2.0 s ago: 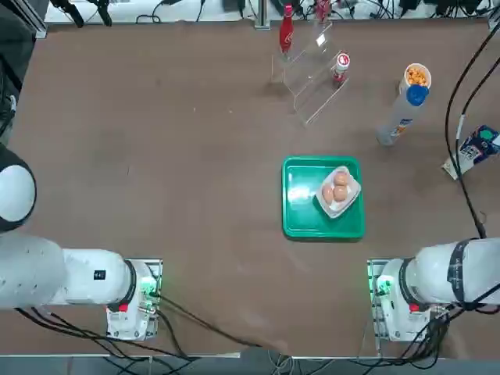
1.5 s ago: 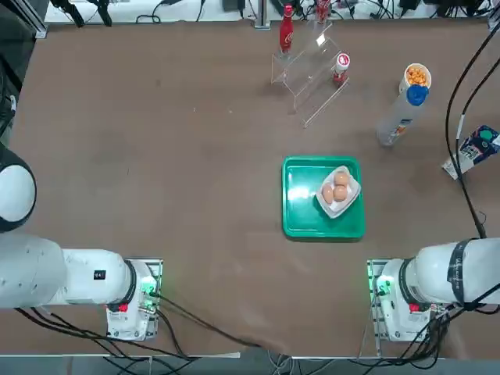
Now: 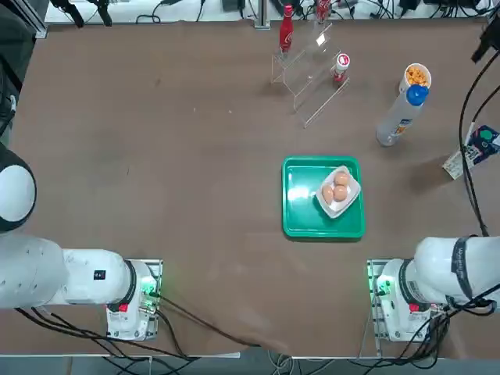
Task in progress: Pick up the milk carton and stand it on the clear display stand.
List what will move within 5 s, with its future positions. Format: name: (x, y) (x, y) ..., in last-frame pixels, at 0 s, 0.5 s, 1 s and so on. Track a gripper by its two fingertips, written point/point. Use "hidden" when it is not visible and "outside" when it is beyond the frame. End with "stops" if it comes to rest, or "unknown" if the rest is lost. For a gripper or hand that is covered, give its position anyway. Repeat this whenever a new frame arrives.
right gripper: (475, 61)/(498, 55) (482, 88)/(498, 84) (484, 107)/(498, 105) (484, 123)/(498, 125) (483, 134)/(498, 139) (481, 139)/(498, 147) (479, 141)/(497, 152) (477, 142)/(494, 155) (477, 142)/(491, 156) (476, 142)/(489, 156) (478, 141)/(486, 151)

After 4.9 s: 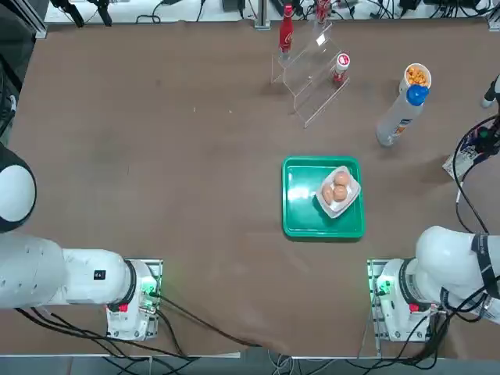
blue and white milk carton: (473, 152) (478, 141) (467, 103) (455, 65) (436, 35) (391, 32) (362, 36) (342, 42) (335, 43) (327, 43) (322, 44)
right gripper: (477, 144)/(484, 153) (481, 134)/(489, 144) (471, 93)/(481, 102) (461, 51)/(472, 60) (441, 19)/(454, 27) (394, 16)/(406, 24) (366, 20)/(378, 27) (344, 30)/(356, 35) (336, 31)/(348, 36) (328, 32)/(340, 37) (322, 32)/(334, 37)

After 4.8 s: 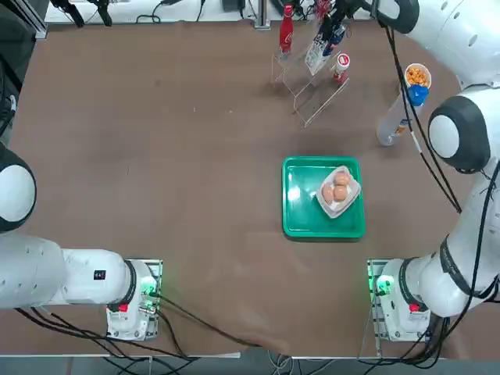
right gripper: (323, 33)/(336, 37) (320, 32)/(333, 37) (317, 31)/(330, 36) (313, 27)/(329, 32) (312, 18)/(331, 25) (318, 8)/(339, 14) (323, 4)/(345, 8) outside outside outside outside

